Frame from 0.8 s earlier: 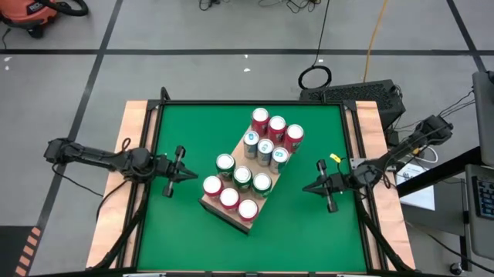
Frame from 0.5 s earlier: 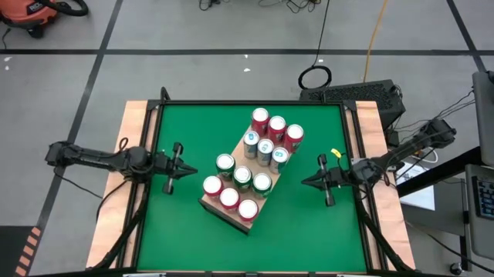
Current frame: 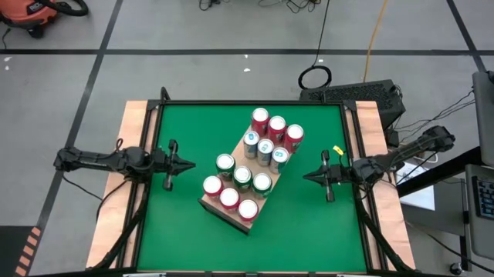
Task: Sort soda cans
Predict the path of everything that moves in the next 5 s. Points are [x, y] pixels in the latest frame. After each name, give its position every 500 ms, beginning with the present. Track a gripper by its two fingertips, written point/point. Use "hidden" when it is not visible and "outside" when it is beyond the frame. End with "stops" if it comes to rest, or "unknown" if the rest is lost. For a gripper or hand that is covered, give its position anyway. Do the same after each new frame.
robot's right gripper: [303, 178]/[303, 178] [306, 174]/[306, 174] [307, 169]/[307, 169] stops

